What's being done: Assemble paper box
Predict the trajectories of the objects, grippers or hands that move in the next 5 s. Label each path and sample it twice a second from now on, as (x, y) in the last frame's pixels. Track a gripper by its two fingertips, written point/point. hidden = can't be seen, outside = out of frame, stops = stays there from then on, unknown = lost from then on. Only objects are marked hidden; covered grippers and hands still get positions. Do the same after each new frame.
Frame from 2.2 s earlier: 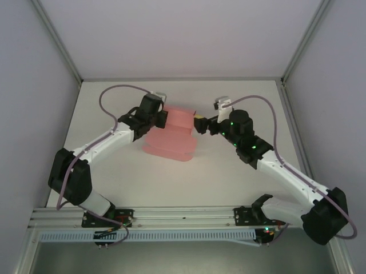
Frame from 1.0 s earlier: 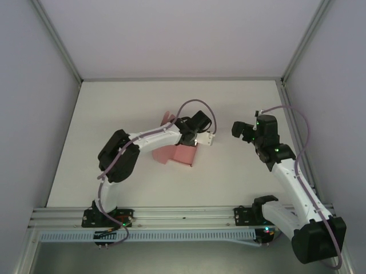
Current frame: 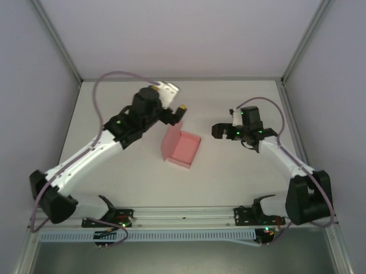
pink paper box: (181, 145) (181, 145) (183, 135) (187, 136) (188, 136) (188, 136) (187, 134) (188, 124) (188, 124) (188, 127) (188, 136)
robot's left gripper: (159, 91)/(181, 104) (129, 128)/(150, 126) (126, 132)/(147, 127) (130, 132)/(150, 127) (150, 120)/(168, 126) (163, 113)/(172, 125) (169, 119)/(169, 120) (171, 110)/(171, 110) (170, 108)/(170, 108) (171, 120)/(171, 120) (170, 132)/(180, 133)
robot's right gripper: (214, 129)/(230, 129) (187, 136)/(196, 131) (197, 138)/(197, 138) (202, 149)/(203, 149) (193, 135)/(213, 129) (203, 128)/(214, 118) (206, 125)/(207, 125) (207, 114)/(207, 114) (202, 110)/(202, 110) (201, 119)/(201, 119) (202, 129)/(202, 129)

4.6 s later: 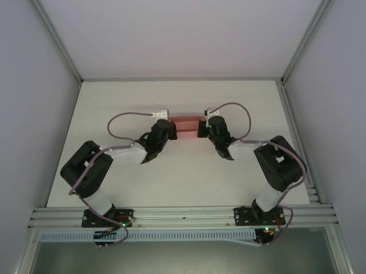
pink paper box: (187, 127) (188, 139) (189, 142) (188, 146) (188, 145) (188, 146) (187, 150) (188, 148) (190, 144) (197, 140) (201, 140)
robot's left gripper: (171, 122)/(171, 122) (168, 132)/(181, 134) (160, 126)/(181, 127) (160, 132)/(177, 125) (168, 146)/(182, 143) (171, 147)/(182, 145) (172, 148)/(174, 148) (174, 146)/(176, 146) (171, 137)/(181, 136) (186, 124)/(201, 141) (188, 131)/(198, 151)
robot's right gripper: (201, 121)/(201, 121) (202, 129)/(203, 129) (204, 134)/(204, 134) (203, 142)/(206, 141) (204, 151)/(214, 148) (204, 157)/(222, 152) (202, 140)/(219, 141) (195, 142)/(205, 145) (195, 138)/(200, 140) (205, 131)/(208, 136) (207, 132)/(209, 139)

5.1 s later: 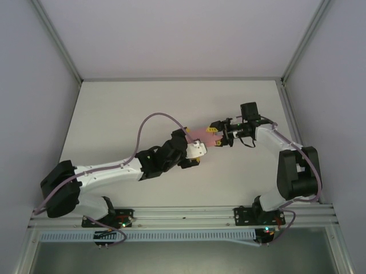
pink paper box: (201, 140) (202, 142) (201, 140) (195, 142) (189, 147) (188, 147) stops
robot's left gripper: (188, 132)/(197, 152) (186, 133)/(193, 149) (190, 139)/(193, 147) (184, 140)/(187, 148) (176, 146)/(179, 154) (179, 145)/(181, 152) (180, 144)/(182, 151) (180, 143)/(182, 151) (179, 142)/(182, 150) (179, 134)/(186, 150) (167, 122)/(182, 138)
robot's right gripper: (207, 131)/(209, 139) (207, 135)/(209, 143) (207, 133)/(210, 144) (213, 122)/(220, 138) (221, 106)/(232, 110) (206, 133)/(213, 128) (200, 136)/(203, 133) stops

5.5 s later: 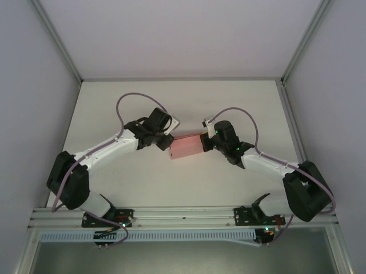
pink paper box: (186, 145) (186, 144) (186, 144) (186, 145) (187, 148) (189, 148) (191, 148) (192, 149) (193, 150) stops
robot's left gripper: (164, 134)/(169, 138) (168, 133)/(168, 133) (169, 134)/(169, 134) (170, 136)/(170, 136) (172, 143)/(172, 143) (174, 142)/(174, 142) (175, 142)/(175, 142) (175, 142)/(175, 142) (169, 144)/(179, 146) (173, 147)/(193, 154) (162, 148)/(179, 146)
robot's right gripper: (201, 135)/(201, 135) (201, 135)/(201, 135) (201, 136)/(201, 136) (201, 136)/(201, 136) (204, 139)/(204, 139) (189, 143)/(205, 138) (199, 136)/(219, 132) (204, 134)/(218, 135) (206, 138)/(213, 140) (206, 139)/(212, 141) (205, 139)/(209, 141)

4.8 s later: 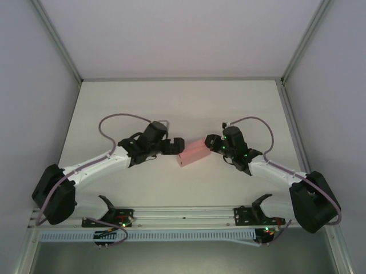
pink paper box: (193, 152) (192, 151) (191, 149) (192, 149) (193, 148) (193, 148) (193, 148) (192, 146) (191, 143) stops
robot's left gripper: (163, 143)/(182, 142) (166, 150)/(179, 148) (176, 148)/(176, 148) (175, 146)/(179, 145) (169, 125)/(187, 126) (136, 124)/(157, 120) (133, 125)/(154, 121) (131, 125)/(152, 122) (134, 126)/(155, 123) (155, 129)/(172, 127) (164, 138)/(178, 133)
robot's right gripper: (206, 139)/(210, 141) (205, 140)/(209, 141) (205, 140)/(207, 140) (208, 139)/(209, 139) (203, 125)/(215, 127) (196, 149)/(199, 129) (197, 155)/(195, 137) (195, 136)/(195, 131) (196, 132)/(197, 127) (191, 143)/(191, 138) (193, 146)/(193, 141)

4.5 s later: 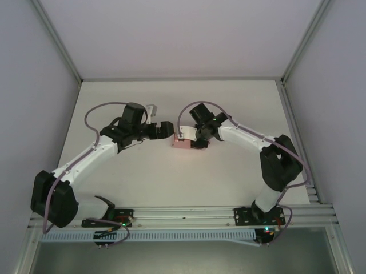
robot's left gripper: (155, 129)/(172, 127) (164, 138)/(178, 134) (168, 142)/(178, 138) (170, 141)/(178, 138) (171, 141)/(179, 138) (175, 139)/(179, 138) (177, 137)/(178, 136) (171, 135)/(180, 133) (159, 121)/(176, 119) (121, 132)/(142, 127) (120, 134)/(141, 129)
robot's right gripper: (191, 143)/(191, 139) (193, 146)/(193, 141) (191, 149)/(193, 137) (197, 128)/(212, 115) (202, 138)/(216, 139) (208, 136)/(211, 137) (209, 136)/(211, 137) (207, 130)/(213, 133) (199, 124)/(212, 116) (200, 146)/(202, 128) (202, 137)/(203, 130)

